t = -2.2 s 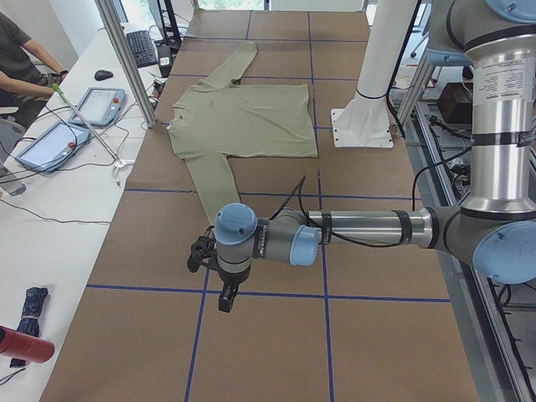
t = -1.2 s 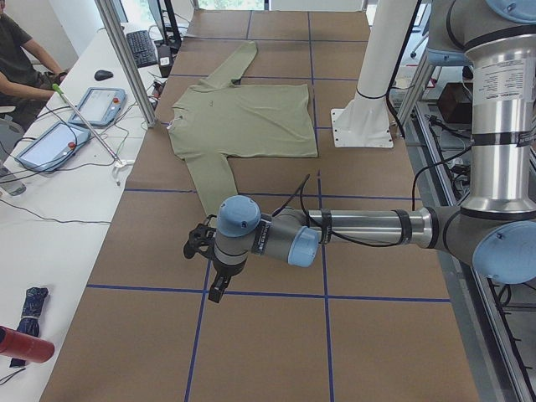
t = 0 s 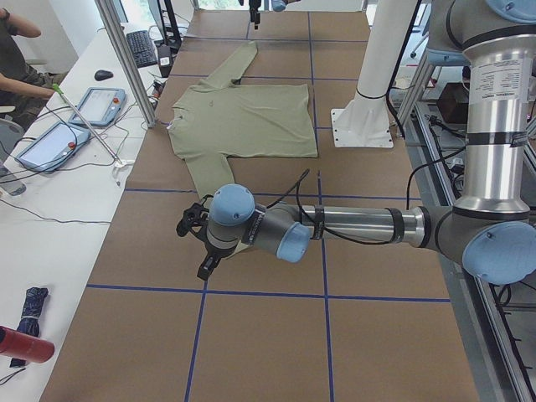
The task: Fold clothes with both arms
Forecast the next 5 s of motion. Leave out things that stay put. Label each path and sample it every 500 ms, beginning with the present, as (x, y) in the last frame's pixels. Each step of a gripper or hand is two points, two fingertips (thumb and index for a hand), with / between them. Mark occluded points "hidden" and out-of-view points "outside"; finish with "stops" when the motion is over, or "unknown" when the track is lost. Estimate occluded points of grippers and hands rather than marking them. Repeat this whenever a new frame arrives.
human hand on the right: outside (44, 68)/(49, 71) (51, 64)/(56, 67) (47, 61)/(52, 63) (34, 59)/(40, 62) (22, 57)/(27, 60) outside outside outside outside outside
robot's right gripper: (257, 30)/(253, 23) (255, 39)/(252, 32) (256, 44)/(252, 37) (256, 44)/(253, 38) (256, 45)/(254, 40) (255, 43)/(255, 43) (255, 44)/(255, 44) (256, 45)/(253, 40) stops

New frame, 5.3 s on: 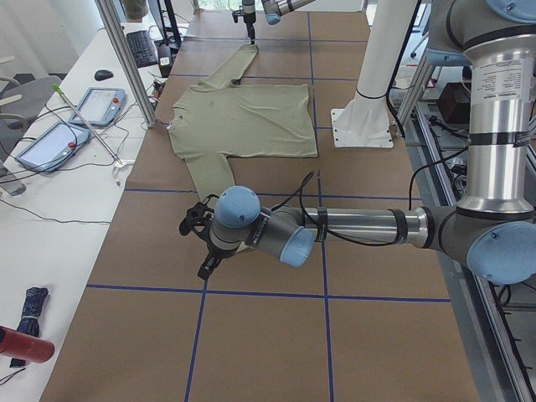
robot's right gripper: (253, 45)/(250, 38) (253, 45)/(251, 38) (253, 45)/(251, 40) (253, 46)/(251, 40) (254, 46)/(252, 41) (253, 46)/(252, 43) (252, 45)/(252, 45) (244, 43)/(244, 42) (228, 40)/(228, 39) (221, 55)/(221, 55) (220, 83)/(219, 83)

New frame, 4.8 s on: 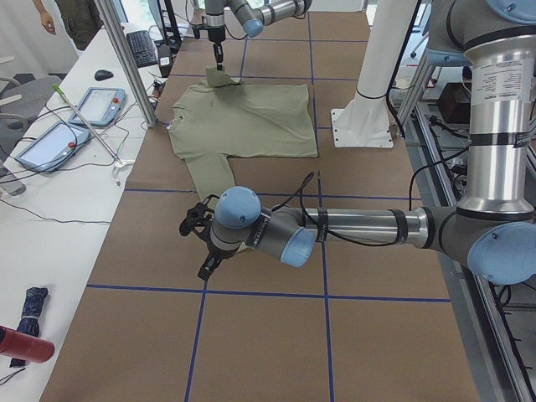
human hand on the left: (52, 27)/(55, 34) (42, 51)/(42, 60) (31, 75)/(29, 86) (24, 92)/(21, 104) (28, 90)/(27, 100) (32, 89)/(33, 96) (23, 98)/(25, 103) (22, 98)/(25, 103) (22, 102)/(24, 107) (24, 101)/(26, 107) (35, 85)/(38, 91)
robot's left gripper: (207, 273)/(225, 247) (209, 275)/(226, 250) (210, 277)/(227, 251) (209, 277)/(226, 251) (209, 277)/(226, 251) (203, 268)/(217, 241) (209, 257)/(217, 231) (233, 248)/(233, 223) (243, 248)/(241, 226) (241, 255)/(239, 233) (242, 257)/(239, 236)
robot's right gripper: (220, 69)/(220, 68) (223, 102)/(223, 101) (235, 120)/(235, 119) (241, 129)/(239, 125) (244, 133)/(240, 123) (233, 123)/(232, 113) (228, 95)/(229, 85) (235, 69)/(234, 60) (241, 64)/(239, 55) stops

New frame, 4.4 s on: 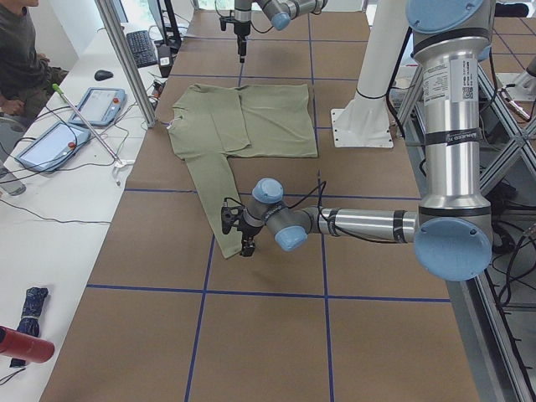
human hand on the left: (21, 105)/(23, 111) (32, 89)/(35, 95) (43, 73)/(47, 80) (50, 69)/(55, 75) (55, 73)/(60, 78) (59, 77)/(64, 81) (60, 80)/(65, 84) (60, 81)/(65, 84) (63, 77)/(68, 80) (66, 73)/(71, 76) outside
human hand on the right: (42, 57)/(48, 61) (43, 59)/(49, 64) (43, 62)/(50, 67) (49, 65)/(55, 69) (58, 68)/(64, 71) (68, 71)/(72, 73) (70, 72)/(74, 74) (75, 65)/(79, 67) (82, 53)/(87, 52) (91, 41)/(98, 36) (110, 33)/(116, 29)
robot's left gripper: (242, 254)/(239, 232) (241, 257)/(238, 235) (243, 258)/(240, 236) (244, 259)/(241, 238) (244, 259)/(241, 239) (244, 257)/(241, 240) (244, 253)/(242, 242) (243, 246)/(242, 241) (242, 238)/(242, 237) (231, 210)/(231, 209) (214, 168)/(214, 168)

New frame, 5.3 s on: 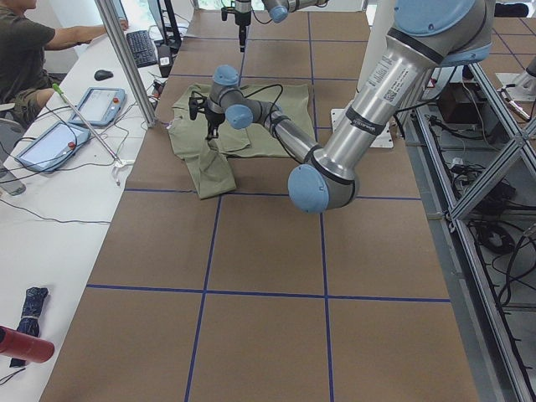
human hand on the right: (122, 28)/(128, 23) (124, 29)/(131, 25) (123, 32)/(131, 29) (98, 50)/(104, 49) (73, 69)/(77, 70) (66, 75)/(70, 76) stops
robot's left gripper: (210, 140)/(210, 140) (213, 99)/(213, 99) (237, 70)/(237, 70) (243, 71)/(243, 70) (248, 70)/(247, 57) (245, 95)/(246, 79) (252, 116)/(256, 99) (256, 133)/(261, 116) (261, 141)/(265, 123) stops
robot's right gripper: (243, 53)/(243, 45) (247, 43)/(247, 36) (251, 36)/(251, 30) (251, 36)/(251, 29) (251, 35)/(251, 29) (251, 36)/(251, 30) (254, 36)/(253, 31) (262, 41)/(262, 35) (280, 58)/(280, 52) (297, 77)/(296, 70) (298, 87)/(297, 78)

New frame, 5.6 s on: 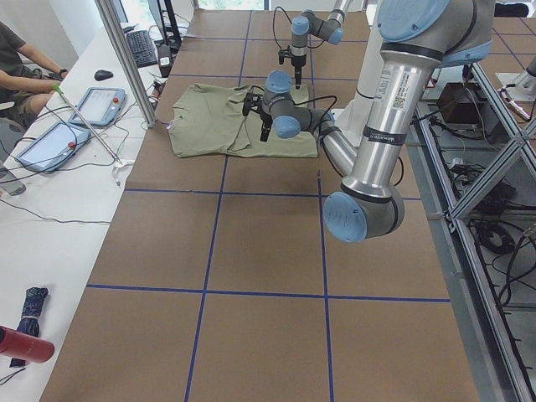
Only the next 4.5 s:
robot's left gripper: (263, 140)/(267, 121) (263, 140)/(267, 121) (263, 139)/(268, 121) (263, 137)/(268, 119) (263, 137)/(268, 119) (268, 144)/(271, 125) (301, 146)/(298, 129) (310, 150)/(307, 135) (308, 156)/(305, 142) (308, 157)/(305, 147)
robot's right gripper: (298, 91)/(298, 81) (301, 91)/(301, 82) (302, 91)/(302, 82) (303, 90)/(303, 84) (303, 87)/(303, 87) (304, 85)/(304, 84) (302, 81)/(302, 81) stops

